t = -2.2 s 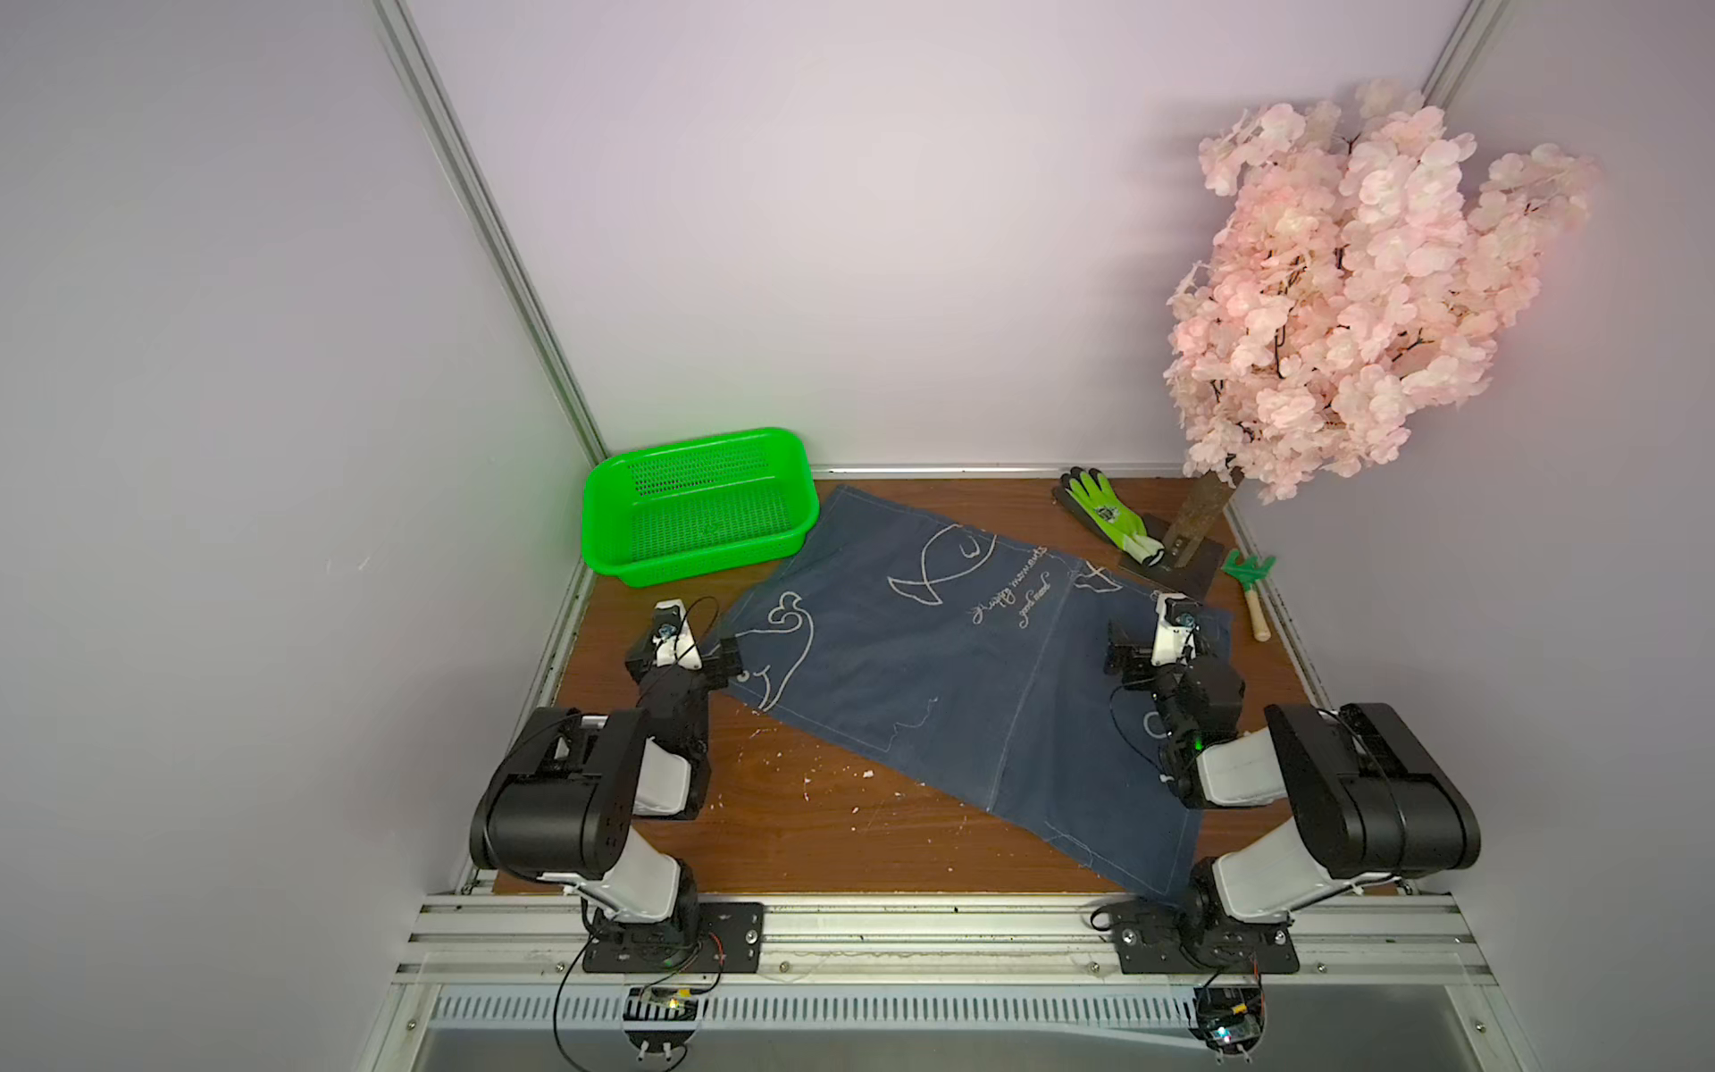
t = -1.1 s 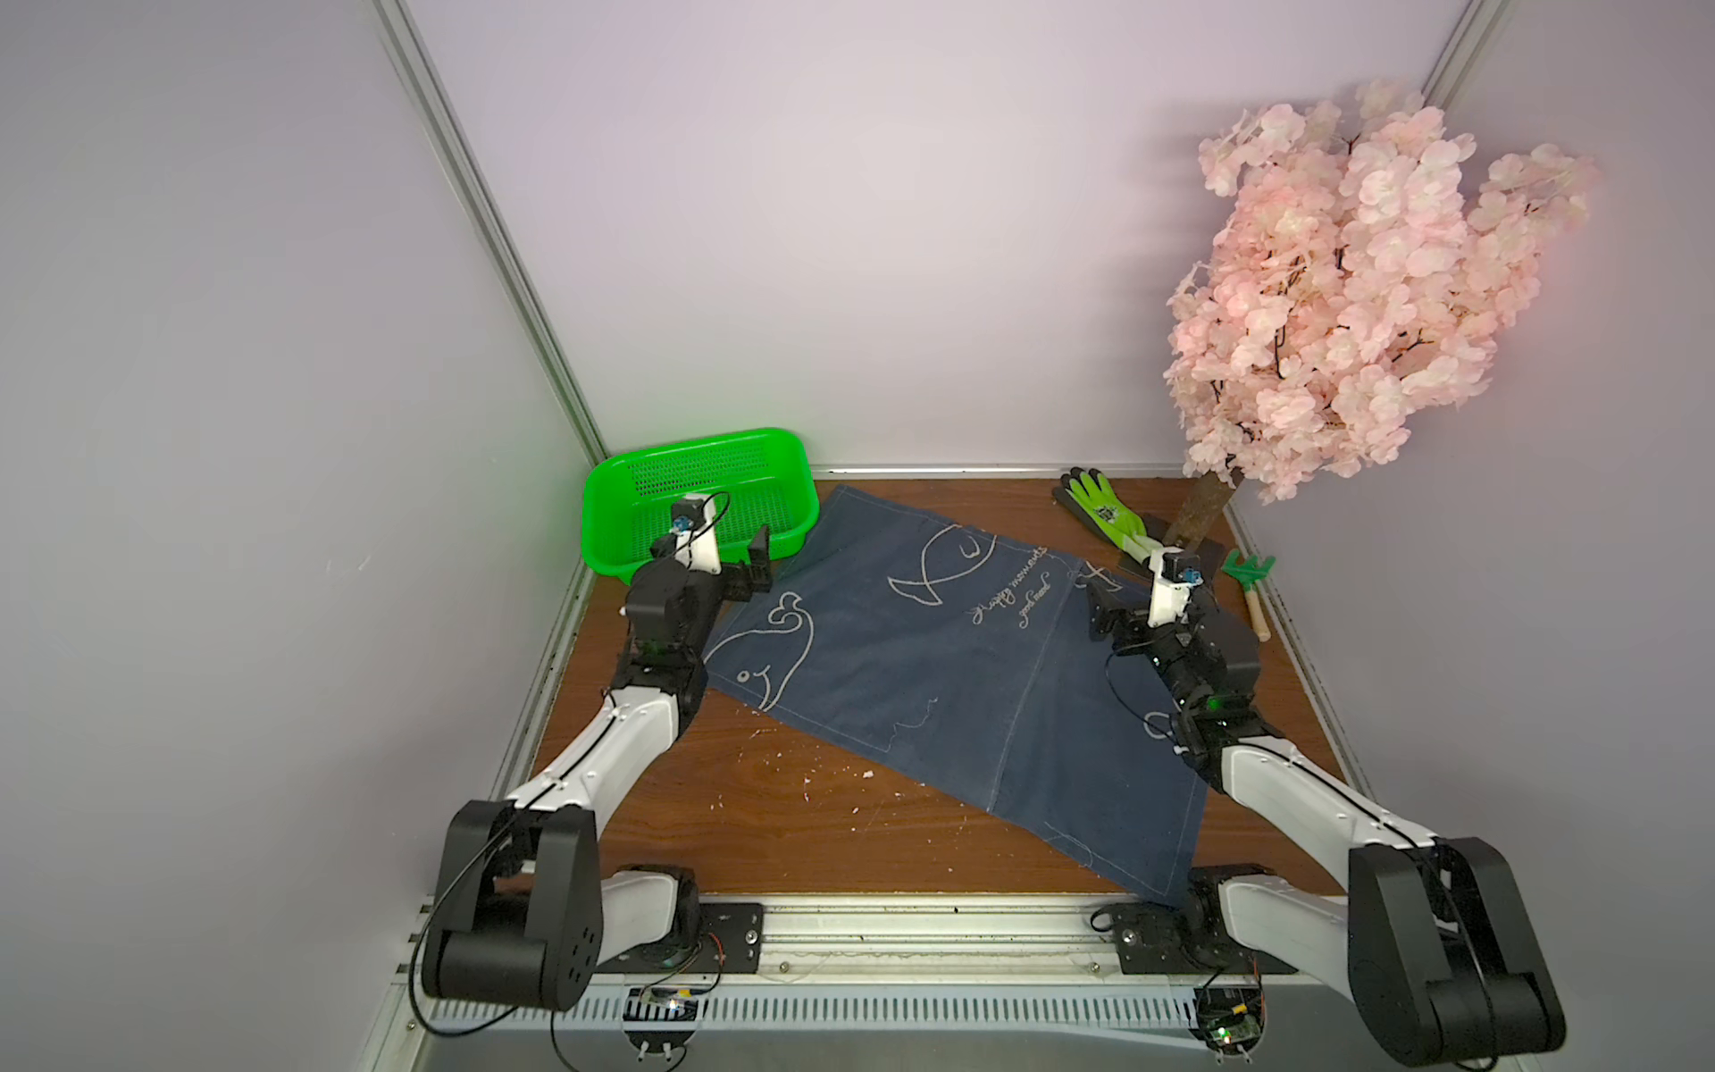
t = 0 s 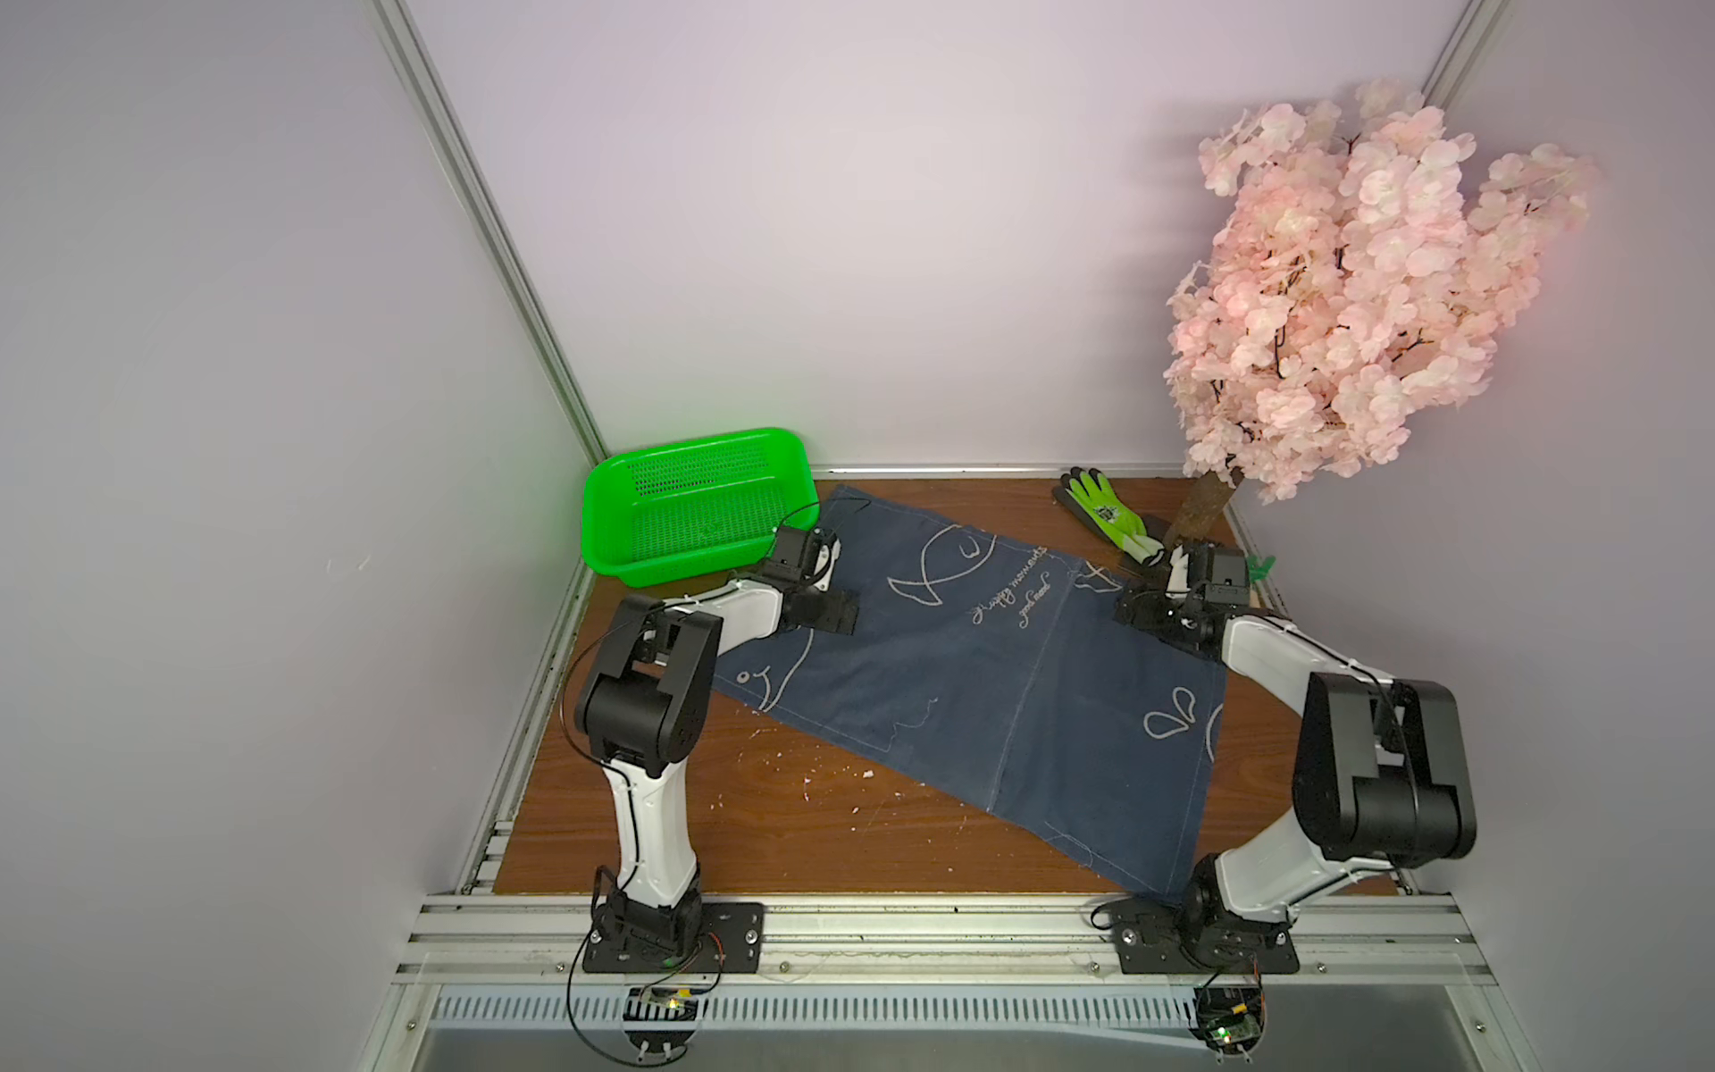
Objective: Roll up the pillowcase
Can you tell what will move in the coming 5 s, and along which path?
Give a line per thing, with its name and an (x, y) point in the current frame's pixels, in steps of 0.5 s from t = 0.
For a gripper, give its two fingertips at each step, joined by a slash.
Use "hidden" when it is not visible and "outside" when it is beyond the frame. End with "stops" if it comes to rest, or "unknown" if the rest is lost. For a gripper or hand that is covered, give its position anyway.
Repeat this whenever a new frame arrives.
robot's left gripper: (811, 604)/(860, 611) (811, 637)/(863, 646) (816, 651)/(870, 656) (825, 562)/(877, 568) (829, 545)/(879, 547) (824, 537)/(874, 540) (817, 515)/(867, 517) (817, 513)/(861, 513) (835, 513)/(848, 512) (850, 510)/(850, 510) (853, 448)/(854, 448)
robot's right gripper: (1119, 602)/(1171, 626) (1127, 622)/(1180, 643) (1153, 631)/(1209, 650) (1200, 604)/(1250, 620) (1190, 617)/(1235, 633) (1193, 617)/(1232, 630) (1200, 617)/(1224, 625) (1204, 619)/(1215, 622) (1205, 621)/(1215, 624) (1209, 616)/(1213, 617) (1222, 597)/(1224, 598)

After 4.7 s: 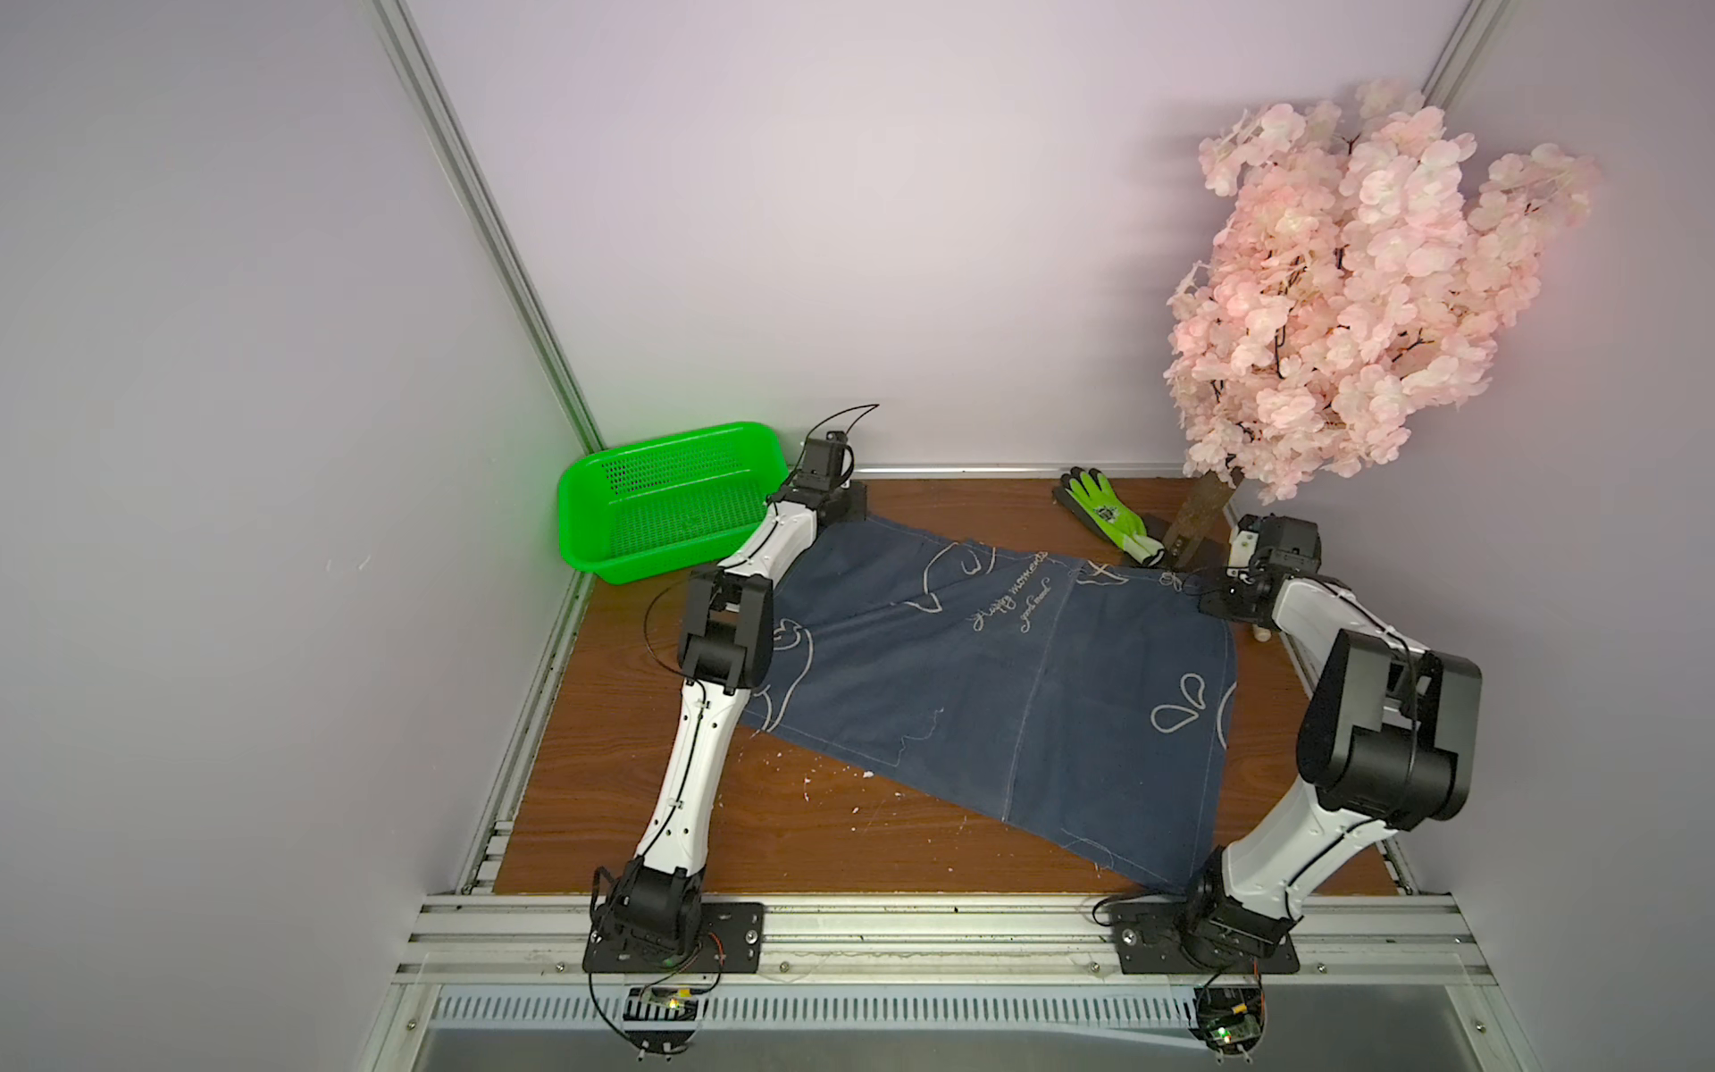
dark blue pillowcase: (991, 678) (994, 638) (996, 623) (1001, 614) (995, 636) (986, 668) stops
robot's left gripper: (854, 496)/(854, 496) (847, 420)/(847, 420) (837, 401)/(838, 401) (847, 404)/(847, 404) (813, 453)/(813, 453) (800, 511)/(800, 511) (786, 536)/(787, 536) (774, 568)/(774, 568) (767, 575)/(767, 575) (763, 587)/(764, 588) (750, 589)/(759, 598)
robot's right gripper: (1217, 598)/(1219, 598) (1229, 587)/(1232, 588) (1259, 548)/(1261, 549) (1255, 561)/(1258, 561) (1236, 651)/(1239, 649) (1220, 722)/(1224, 719) (1196, 757)/(1201, 751) (1181, 782)/(1186, 775) (1198, 780)/(1202, 773) (1190, 789)/(1197, 778) (1185, 810)/(1201, 775)

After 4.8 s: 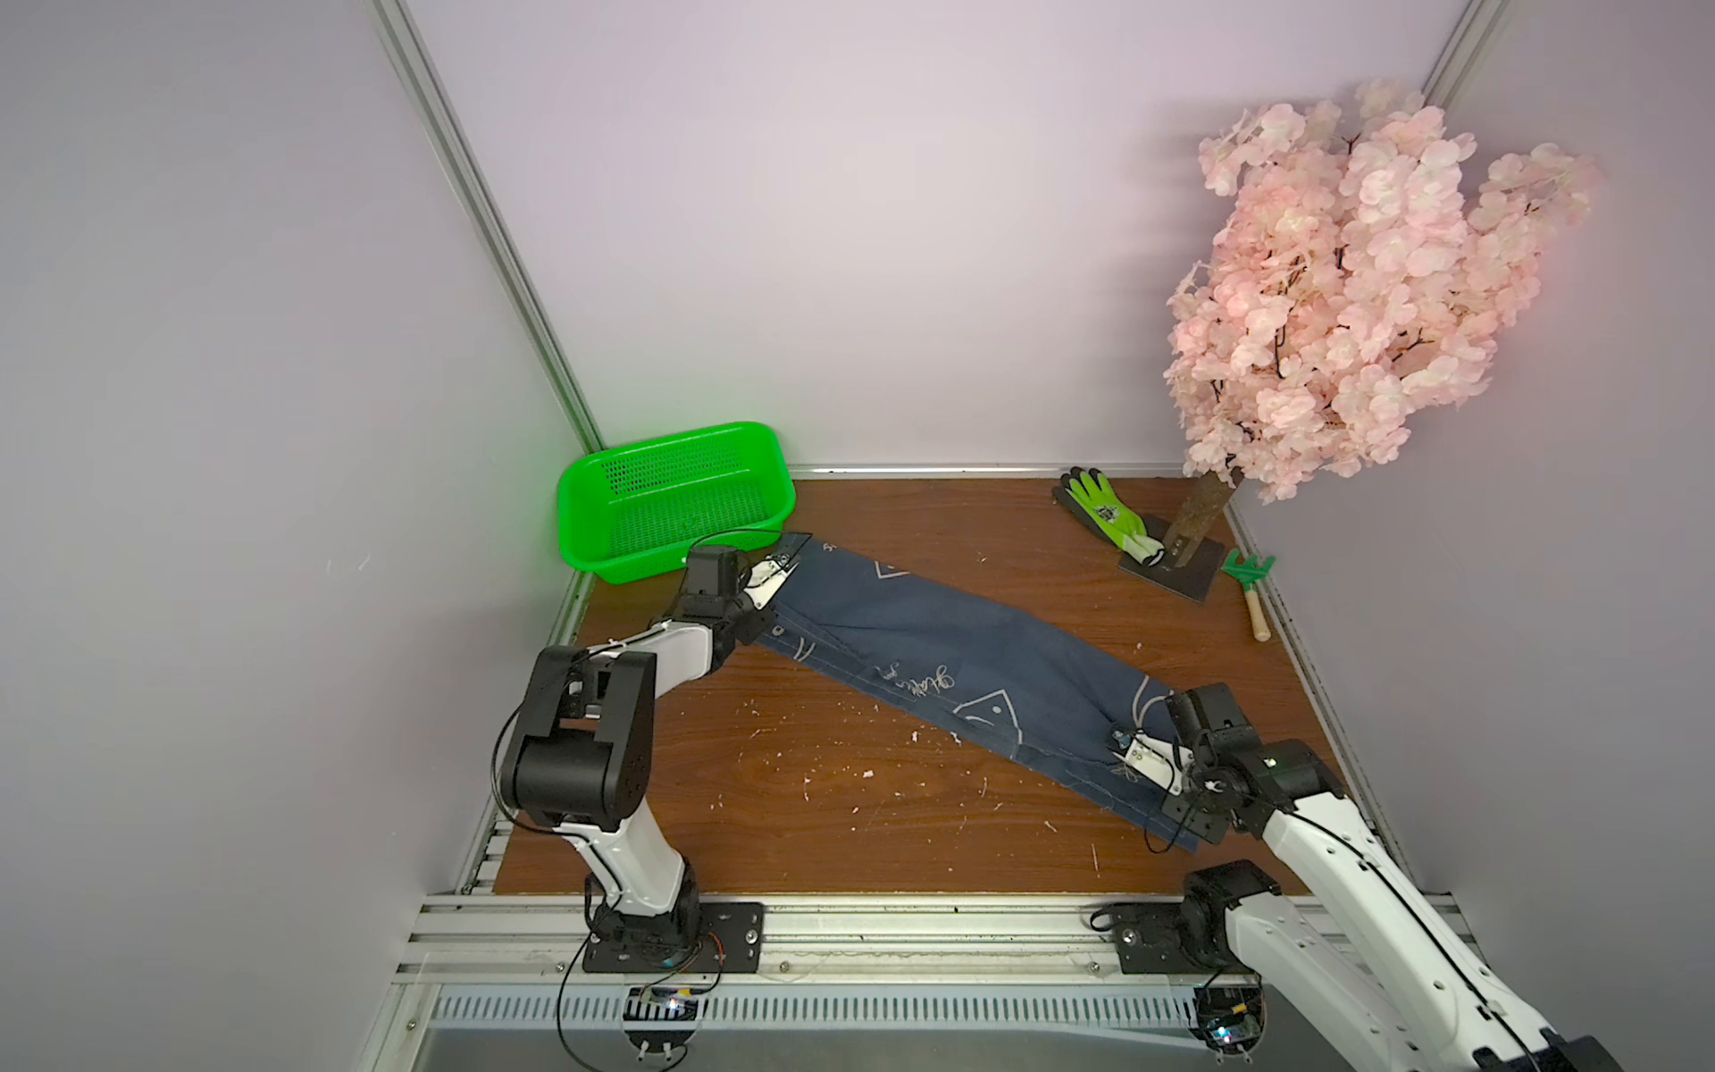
robot's left gripper: (756, 586)/(764, 593) (736, 584)/(749, 594) (703, 553)/(731, 561) (721, 631)/(751, 617) (730, 643)/(750, 628) (719, 643)/(743, 628) (728, 640)/(740, 633) (734, 637)/(734, 637) (729, 594)/(729, 594) stops
robot's right gripper: (1185, 799)/(1195, 779) (1189, 787)/(1212, 742) (1162, 754)/(1189, 702) (1106, 763)/(1124, 710) (1103, 755)/(1122, 700) (1106, 754)/(1125, 699) (1107, 750)/(1128, 695) (1107, 749)/(1128, 693) (1107, 747)/(1129, 691) (1109, 762)/(1127, 706) (1113, 799)/(1123, 744)

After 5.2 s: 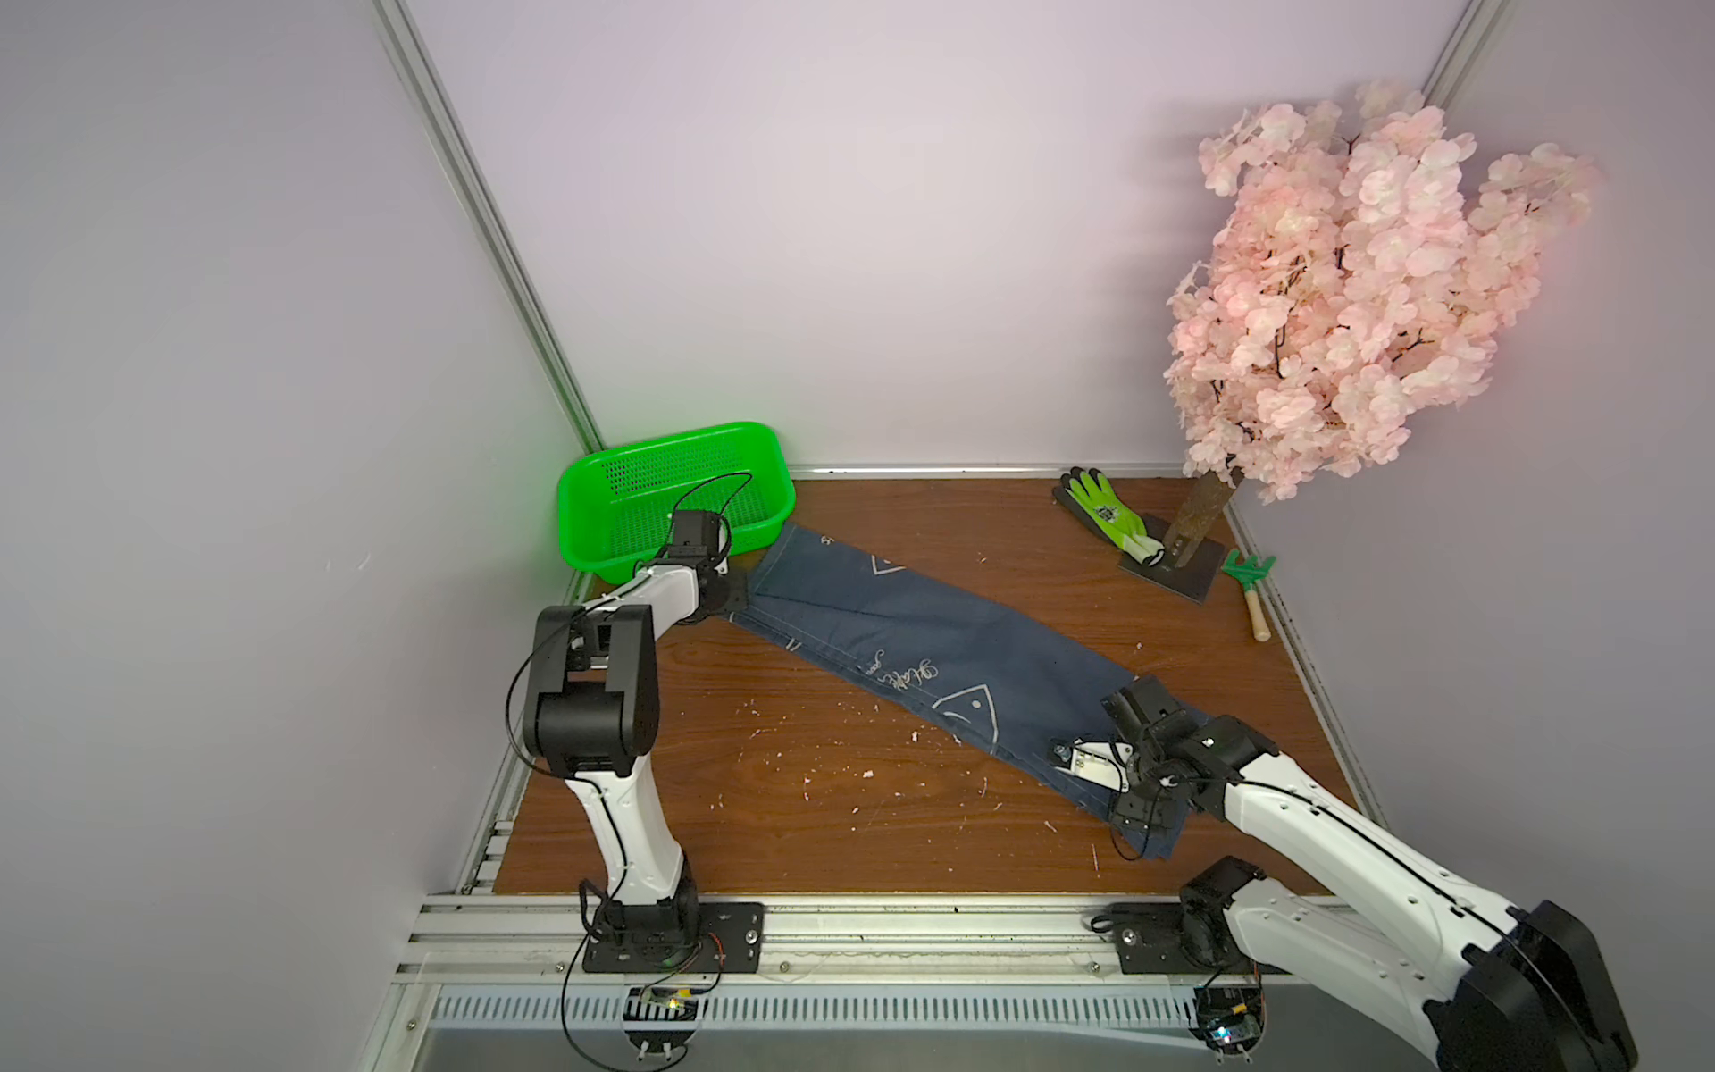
robot's left gripper: (725, 595)/(725, 595) (720, 607)/(720, 607) (711, 608)/(718, 608) (702, 593)/(724, 589) (773, 600)/(791, 596) (771, 611)/(789, 610) (769, 582)/(790, 581) (781, 609)/(802, 609) (768, 638)/(789, 639) (760, 675)/(782, 673) (734, 611)/(755, 608)
robot's right gripper: (1120, 808)/(1128, 752) (1135, 817)/(1141, 760) (1130, 800)/(1138, 743) (1108, 803)/(1112, 748) (1135, 831)/(1132, 775) (1136, 828)/(1132, 769) (1063, 701)/(1092, 652) (1017, 683)/(1057, 677) (1033, 695)/(1072, 696) (1066, 668)/(1108, 665) (1092, 631)/(1137, 631)

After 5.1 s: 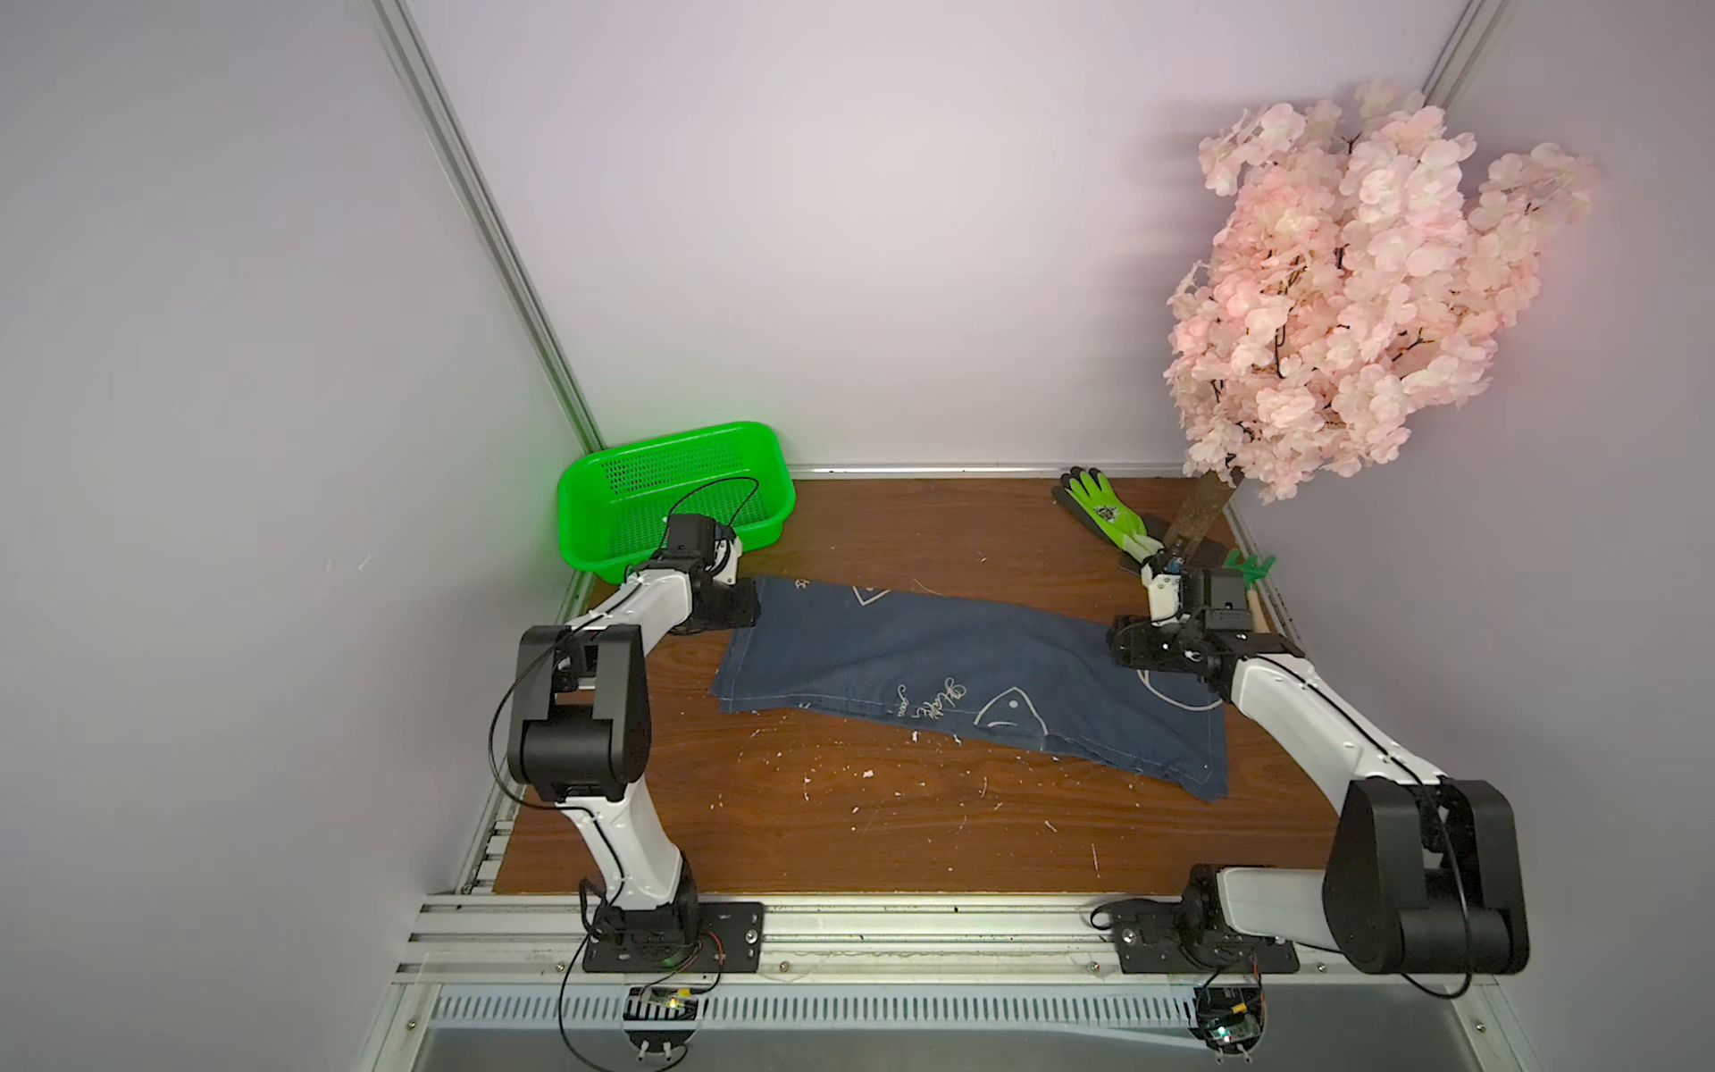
robot's left gripper: (739, 613)/(760, 610) (744, 608)/(764, 606) (754, 611)/(759, 611) (755, 578)/(755, 578) (752, 585)/(752, 585) (740, 584)/(756, 584) (727, 576)/(754, 575) (763, 641)/(788, 641) (754, 661)/(777, 662) (748, 660)/(770, 661) (756, 636)/(778, 636)
robot's right gripper: (1109, 637)/(1155, 640) (1149, 653)/(1197, 665) (1176, 655)/(1224, 675) (1210, 671)/(1251, 696) (1198, 668)/(1234, 690) (1191, 666)/(1225, 685) (1194, 679)/(1214, 689) (1205, 683)/(1206, 684) (1212, 673)/(1216, 675) (1206, 662)/(1220, 669) (1197, 645)/(1232, 658)

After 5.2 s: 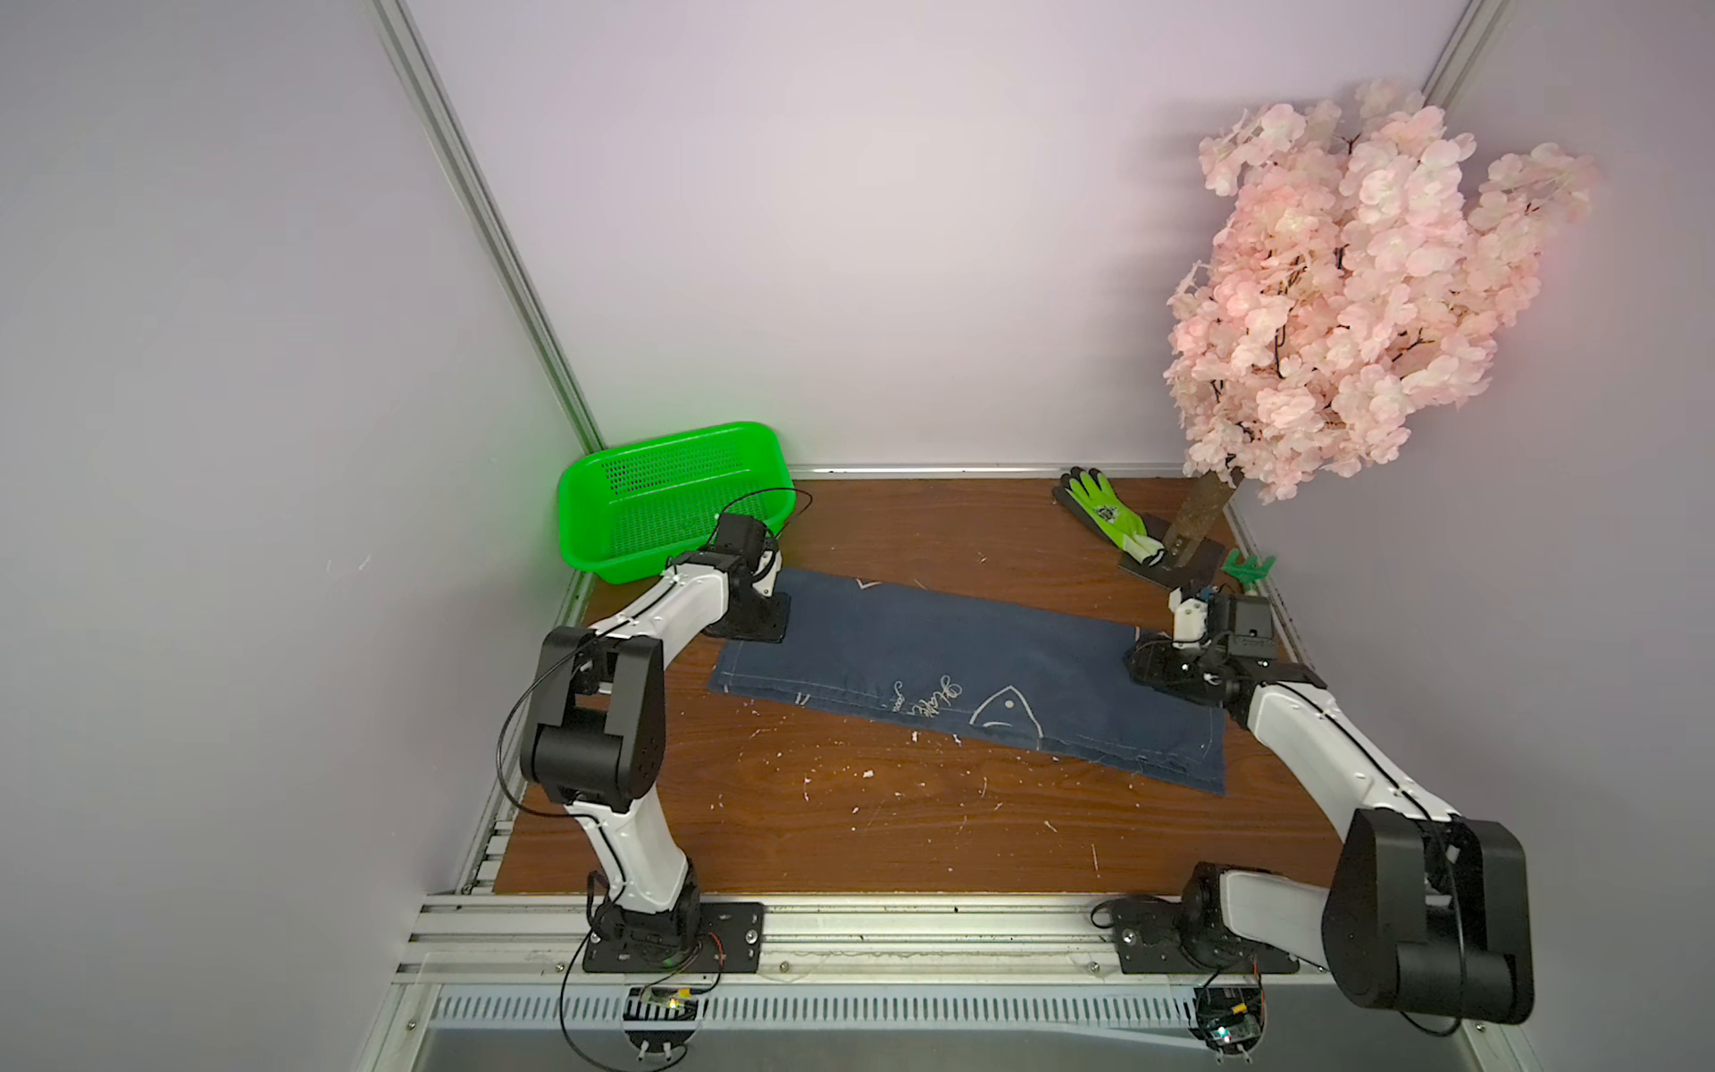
dark blue pillowcase: (970, 673) (969, 672) (993, 667) (1029, 661) (1022, 662) (1021, 666) (1025, 667) (1021, 674) (992, 686) (960, 691) (951, 691)
robot's left gripper: (765, 630)/(788, 630) (769, 654)/(793, 656) (797, 622)/(822, 626) (839, 553)/(861, 560) (839, 527)/(861, 533) (853, 517)/(878, 519) (863, 618)/(888, 615) (865, 599)/(885, 597) (858, 561)/(876, 561) (864, 535)/(881, 537) (857, 520)/(880, 523)
robot's right gripper: (1130, 656)/(1161, 668) (1119, 700)/(1150, 718) (1116, 721)/(1150, 738) (1116, 739)/(1150, 757) (1077, 753)/(1112, 763) (1045, 651)/(1081, 652) (1020, 666)/(1048, 656) (1007, 708)/(1031, 694) (949, 724)/(970, 707) (898, 730)/(918, 710) (925, 752)/(942, 709)

